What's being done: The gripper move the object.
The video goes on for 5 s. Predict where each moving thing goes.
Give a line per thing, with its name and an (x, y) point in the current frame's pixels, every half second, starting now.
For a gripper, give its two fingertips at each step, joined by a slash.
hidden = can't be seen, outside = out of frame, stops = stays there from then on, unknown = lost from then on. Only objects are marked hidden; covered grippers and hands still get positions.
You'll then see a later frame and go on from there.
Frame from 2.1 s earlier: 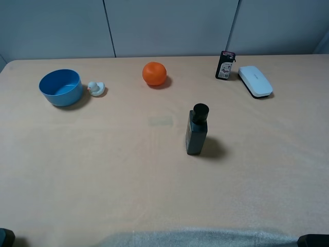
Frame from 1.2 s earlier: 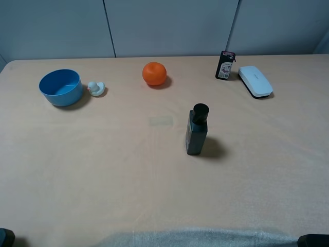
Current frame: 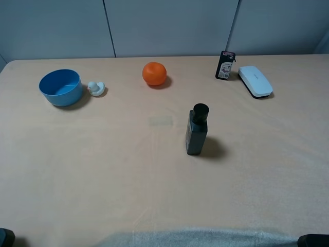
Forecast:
black two-finger gripper: outside outside (283, 57)/(328, 63) (217, 79)/(264, 88) (192, 94)/(240, 101) (181, 100)/(230, 107) (176, 102)/(224, 108) (177, 112)/(223, 116) (177, 117)/(223, 120) (176, 119)/(221, 121) (175, 120)/(220, 121)

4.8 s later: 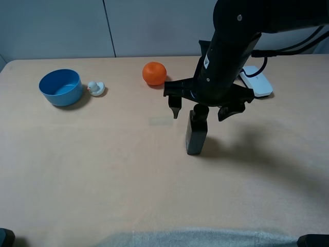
dark rectangular bottle with black cap: (197, 130) (197, 130) (197, 130) (197, 130) (197, 130) (197, 130) (197, 130) (199, 130) (199, 130) (199, 126) (196, 96)
black two-finger gripper: (175, 118)/(220, 120) (176, 121)/(220, 122) (176, 123)/(220, 123) (177, 127)/(220, 125) (178, 133)/(220, 130) (178, 132)/(219, 130) (181, 133)/(216, 130) (190, 132)/(209, 130) (190, 132)/(209, 130) (190, 129)/(208, 126) (187, 99)/(206, 96)

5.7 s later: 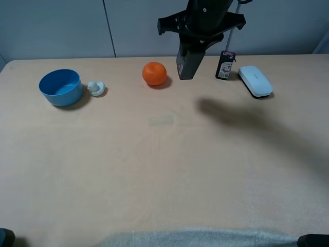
dark rectangular bottle with black cap: (191, 54) (189, 62) (187, 70) (187, 73) (187, 68) (186, 65) (185, 70) (184, 70) (184, 72) (184, 74) (183, 77)
black two-finger gripper: (183, 56)/(203, 53) (181, 64)/(200, 61) (180, 73)/(196, 68) (180, 76)/(196, 71) (179, 71)/(196, 67) (179, 68)/(195, 64) (178, 73)/(194, 68) (177, 73)/(193, 68) (177, 75)/(193, 70) (177, 77)/(192, 72) (175, 79)/(192, 74)

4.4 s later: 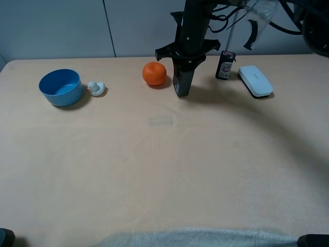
black two-finger gripper: (177, 76)/(193, 71) (176, 79)/(192, 74) (169, 79)/(194, 73) (166, 78)/(197, 72) (166, 68)/(199, 62) (169, 43)/(206, 37) outside outside outside outside outside

